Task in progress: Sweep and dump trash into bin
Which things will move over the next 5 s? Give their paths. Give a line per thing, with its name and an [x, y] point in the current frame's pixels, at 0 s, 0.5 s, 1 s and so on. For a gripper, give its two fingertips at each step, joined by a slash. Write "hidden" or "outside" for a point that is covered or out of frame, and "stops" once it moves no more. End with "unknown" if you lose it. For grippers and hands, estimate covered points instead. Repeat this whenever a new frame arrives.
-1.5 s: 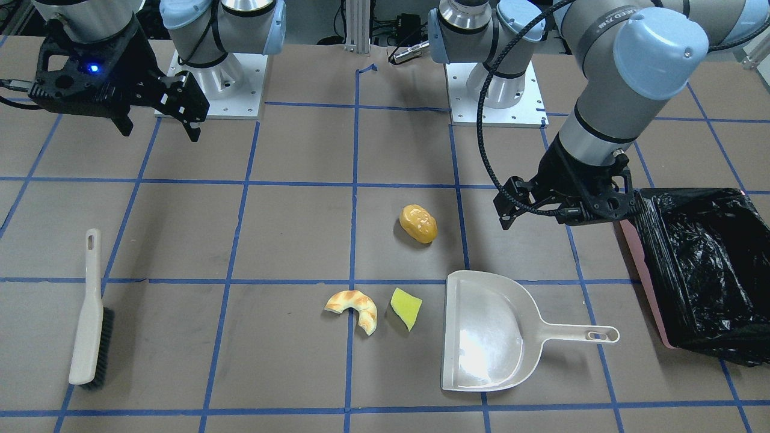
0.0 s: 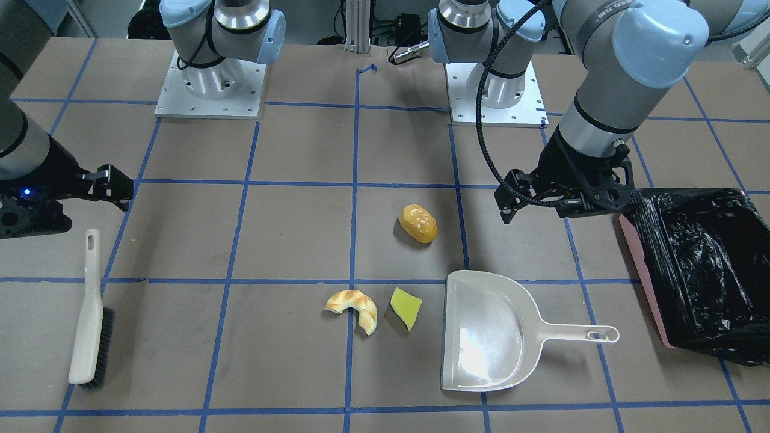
white hand brush with black bristles: [90, 322] [90, 322] [90, 322] [90, 322] [92, 322] [95, 322] [109, 327] [142, 326] [190, 321] [238, 315] [276, 314]
robot's right gripper: [125, 207]/[64, 213] [111, 229]/[56, 237] [122, 230]/[73, 239] [120, 236]/[74, 243] [114, 244]/[77, 250] [103, 247]/[88, 249] [103, 244]/[87, 245] [173, 248]/[158, 249] [196, 243]/[181, 243] [259, 233]/[245, 232] [319, 224]/[306, 223]

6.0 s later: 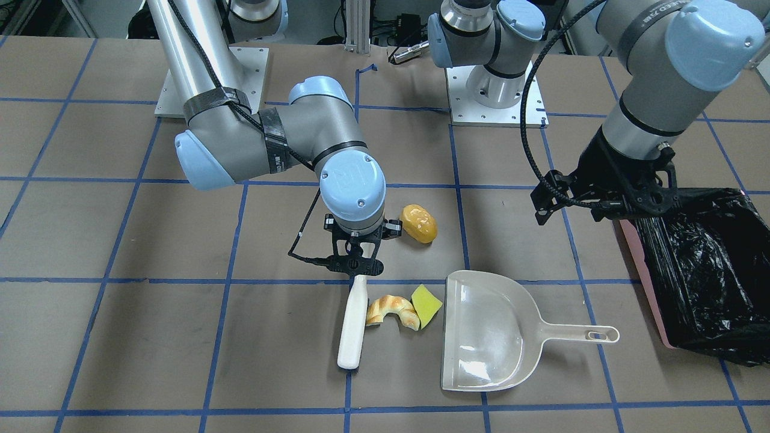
robot's left gripper: [590, 218]/[539, 221] [601, 219]/[550, 222] [621, 224]/[570, 226] [643, 233]/[592, 232] [672, 247]/[620, 238] [670, 261]/[618, 249] [664, 283]/[613, 262] [647, 335]/[607, 292] [616, 359]/[594, 310] [601, 361]/[586, 313] [592, 358]/[579, 316]

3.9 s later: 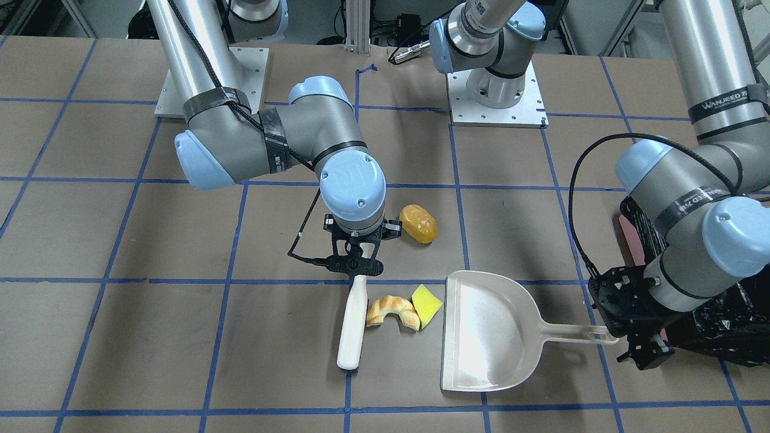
white hand brush with black bristles: [354, 310] [354, 310] [354, 310] [360, 311] [374, 312] [413, 321] [452, 327] [445, 317] [404, 299] [344, 271] [285, 243]
curved croissant piece: [393, 310] [393, 310] [393, 310] [399, 315] [411, 325] [430, 329] [453, 331] [464, 330] stops
yellow sponge wedge: [426, 304] [426, 304] [426, 304] [433, 310] [448, 322] [458, 324] [478, 323] [494, 322] stops
robot's left gripper: [619, 356]/[596, 308] [603, 361]/[587, 313] [594, 359]/[580, 315] [580, 345]/[575, 328] [573, 344]/[568, 326] [571, 341]/[566, 324] stops
robot's right gripper: [373, 236]/[360, 235] [372, 236]/[360, 234] [373, 235]/[360, 234] [377, 233]/[364, 232] [394, 234]/[382, 232] [427, 245]/[414, 244] [468, 243]/[455, 242] [482, 234]/[468, 233] [424, 209]/[409, 208] [320, 215]/[305, 212] [305, 164]/[291, 161]

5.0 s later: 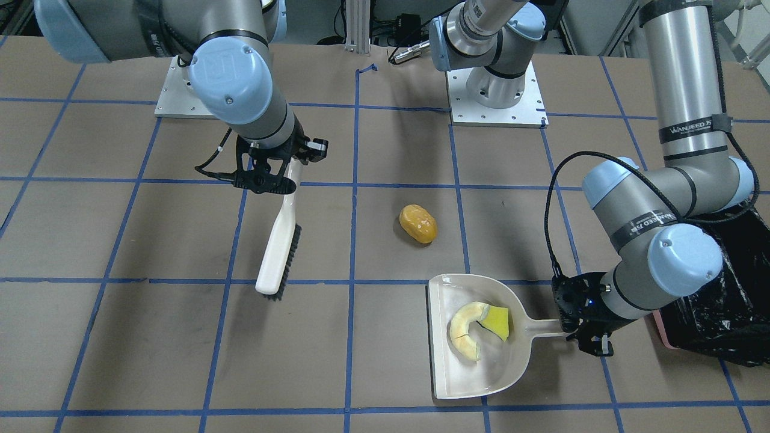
white hand brush with black bristles: [280, 241] [307, 217] [334, 194] [356, 195] [378, 197] [410, 213] [431, 225] [415, 228] [331, 266] [224, 307] [117, 328]
white dustpan: [486, 334] [489, 304] [491, 275] [483, 259] [476, 245] [475, 244] [475, 244] [475, 244] [476, 245] [476, 247] [474, 252]
orange-brown potato: [417, 224] [417, 224] [417, 224] [416, 222] [417, 221] [437, 219] [452, 226] [451, 227] [451, 228] [451, 230] [449, 234]
curved croissant piece: [464, 328] [468, 299] [471, 270] [464, 255] [457, 240] [456, 239] [468, 247] [470, 249] [471, 250] stops
yellow sponge wedge: [494, 321] [499, 294] [503, 268] [494, 252] [486, 238] [484, 238] [491, 242] [491, 243] stops
robot's left gripper: [569, 337]/[565, 320] [576, 322]/[573, 305] [571, 287]/[570, 271] [556, 257]/[555, 242] [551, 252]/[550, 238] stops
robot's right gripper: [307, 160]/[293, 158] [337, 133]/[324, 132] [352, 126]/[340, 124] [371, 123]/[360, 121] [395, 135]/[384, 133] [424, 151]/[413, 150] [450, 161]/[438, 160] [429, 163]/[416, 163] [373, 184]/[359, 183] [254, 224]/[239, 222] [152, 241]/[137, 239]

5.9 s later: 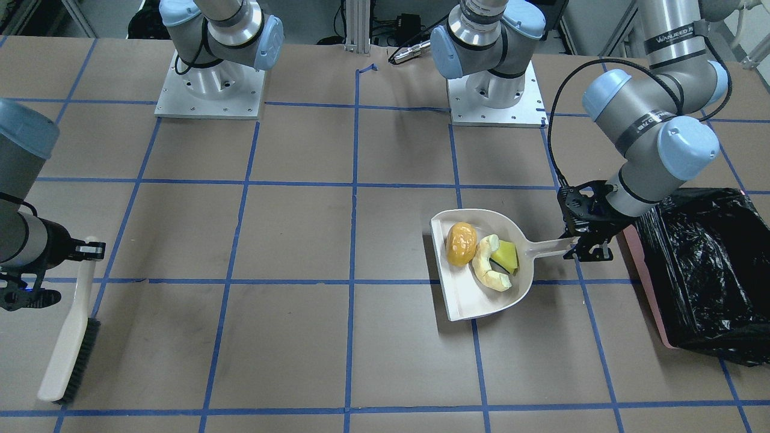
white dustpan: [487, 261] [511, 262] [536, 263] [600, 251] [663, 238] [708, 229] [737, 222] [765, 214] stops
orange-brown potato: [461, 243] [483, 242] [506, 240] [566, 226] [625, 212] [673, 204] [710, 200] [747, 195] [723, 210] [699, 225] [674, 239]
curved croissant piece: [488, 265] [514, 263] [542, 262] [604, 249] [667, 236] hidden hidden hidden hidden hidden [710, 273]
yellow sponge wedge: [505, 255] [527, 253] [551, 251] [611, 236] [671, 222] hidden hidden hidden hidden hidden [768, 223]
robot's left gripper: [564, 257]/[559, 243] [583, 253]/[576, 239] [615, 246]/[606, 232] [693, 220]/[681, 206] [734, 205]/[720, 191] outside outside outside outside outside outside
robot's right gripper: [99, 256]/[84, 255] [101, 257]/[86, 257] [102, 265]/[55, 265] [92, 245]/[32, 245] [140, 196]/[74, 193] [205, 160]/[139, 153] [222, 144]/[156, 140] [222, 140]/[156, 137] stops

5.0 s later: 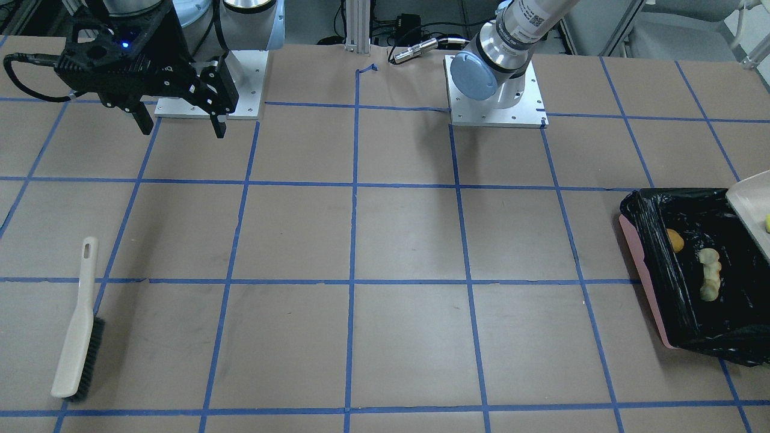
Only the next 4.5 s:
white dustpan: [763, 214] [762, 224] [761, 233] [760, 240] [759, 247] [758, 253] [732, 267] [669, 283] [589, 297] [508, 311]
yellow sponge wedge: [768, 223] [767, 239] [765, 255] [758, 268] [748, 281] [738, 294] hidden hidden hidden [735, 292]
robot's left gripper: outside outside outside outside outside outside outside outside [649, 301]/[639, 283] [590, 307]/[582, 290]

